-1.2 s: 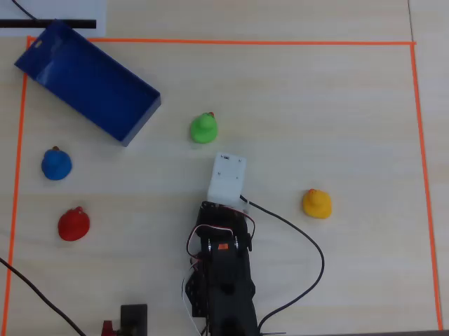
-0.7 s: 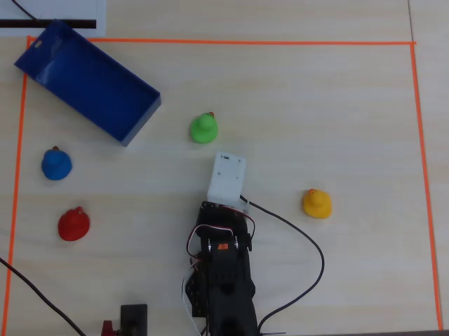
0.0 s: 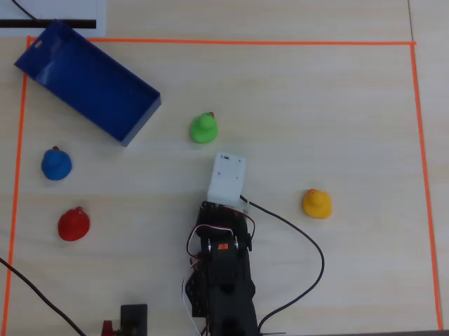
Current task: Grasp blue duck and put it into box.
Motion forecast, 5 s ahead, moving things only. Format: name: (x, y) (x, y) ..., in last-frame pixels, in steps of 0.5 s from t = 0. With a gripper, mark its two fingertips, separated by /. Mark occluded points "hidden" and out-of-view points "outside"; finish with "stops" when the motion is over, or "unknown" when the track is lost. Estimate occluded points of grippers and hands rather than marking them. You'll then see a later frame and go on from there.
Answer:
black robot gripper: (218, 213)/(223, 214) (218, 213)/(223, 214) (218, 211)/(224, 212) (219, 208)/(225, 209) (169, 195)/(182, 196) (86, 175)/(108, 175) (47, 167)/(77, 167) (43, 167)/(75, 166) (44, 166)/(73, 165) (46, 166)/(70, 164) (58, 156)/(80, 156)

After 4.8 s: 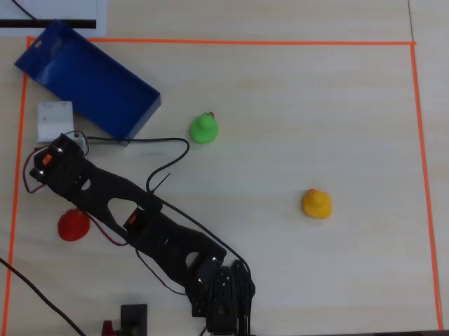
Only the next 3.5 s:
black robot gripper: (46, 165)/(69, 164) (76, 142)/(97, 145) (105, 120)/(125, 126) (148, 136)/(163, 142) (199, 177)/(209, 179) (206, 190)/(214, 192) (212, 203)/(219, 204) (217, 213)/(222, 214)

